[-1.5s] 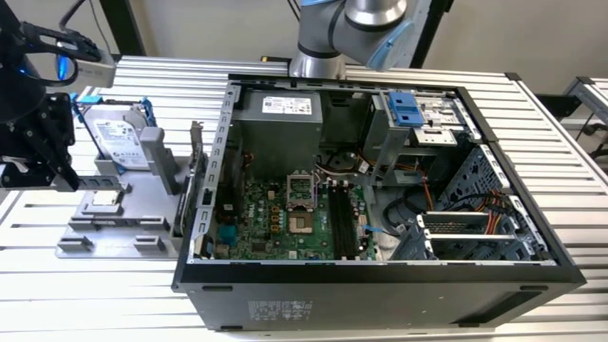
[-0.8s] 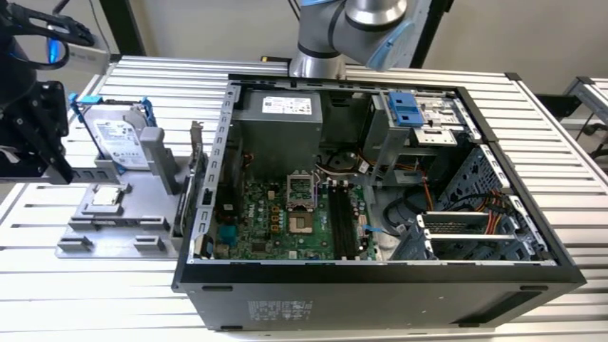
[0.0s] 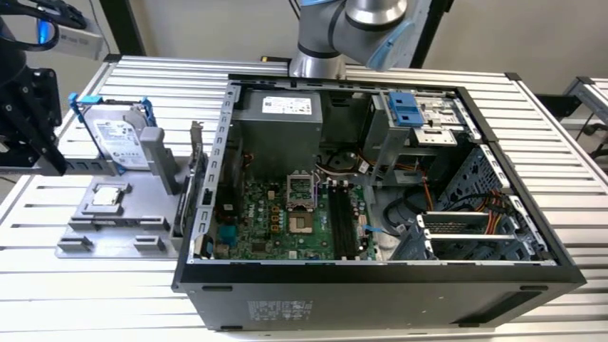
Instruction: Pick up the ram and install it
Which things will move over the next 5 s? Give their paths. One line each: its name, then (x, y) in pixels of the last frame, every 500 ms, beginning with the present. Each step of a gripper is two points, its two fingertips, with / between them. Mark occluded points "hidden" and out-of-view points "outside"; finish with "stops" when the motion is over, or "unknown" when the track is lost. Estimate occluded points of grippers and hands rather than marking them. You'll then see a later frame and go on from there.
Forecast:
RAM stick: (51, 166) (48, 162) (44, 158) (42, 156) (40, 154) (35, 149) (30, 143) (26, 138) (32, 138) (43, 138) (50, 138)
gripper: (57, 169)/(57, 169) (53, 163)/(53, 163) (51, 161)/(51, 161) (51, 160)/(51, 160) (48, 157)/(48, 157) (44, 152)/(44, 152) (39, 145)/(39, 145) (36, 141)/(36, 141) (38, 141)/(38, 141) (51, 141)/(51, 141) (67, 142)/(67, 142)

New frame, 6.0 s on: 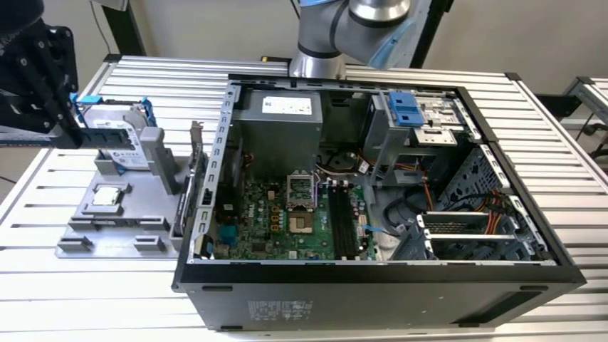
RAM stick: (64, 138) (77, 138) (90, 138) (102, 138) (114, 139) (126, 139) (138, 139) (151, 139) (164, 139) (174, 140) (186, 140)
gripper: (75, 142)/(75, 142) (86, 142)/(86, 142) (99, 142)/(99, 142) (111, 142)/(111, 142) (124, 143)/(124, 143) (137, 143)/(137, 143) (150, 143)/(150, 143) (162, 143)/(162, 143) (174, 144)/(174, 144) (186, 144)/(186, 144) (198, 144)/(198, 144)

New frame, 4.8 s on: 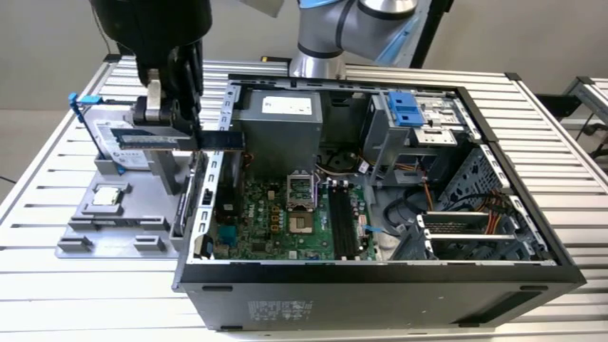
RAM stick: (181, 140) (193, 140) (205, 140) (216, 141) (227, 141) (238, 141) (253, 141) (268, 141) (286, 141) (307, 142) (327, 142)
gripper: (193, 144)/(193, 144) (205, 144)/(205, 144) (216, 145)/(216, 145) (226, 145)/(226, 145) (237, 145)/(237, 145) (248, 145)/(248, 145) (261, 146)/(261, 146) (277, 146)/(277, 146) (295, 146)/(295, 146) (313, 146)/(313, 146) (331, 147)/(331, 147)

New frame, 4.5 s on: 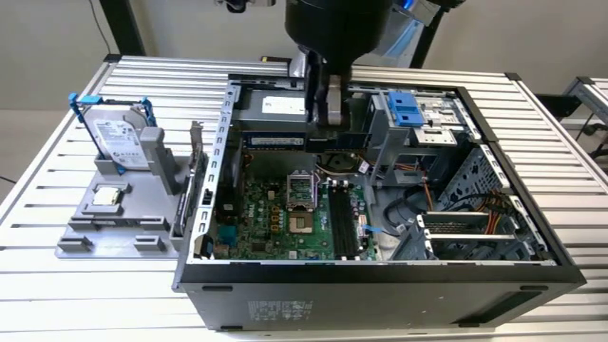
RAM stick: (307, 142) (327, 142) (346, 142) (366, 142) (381, 141) (388, 139) (388, 135) (387, 131) (387, 128) (385, 121) (383, 115)
gripper: (313, 146)/(313, 146) (331, 147)/(331, 147) (351, 147)/(351, 147) (371, 148)/(371, 148) (386, 147)/(386, 147) (392, 144)/(392, 144) (392, 138)/(392, 138) (392, 136)/(392, 136) (391, 134)/(391, 134) (388, 128)/(388, 128) (386, 120)/(386, 120)

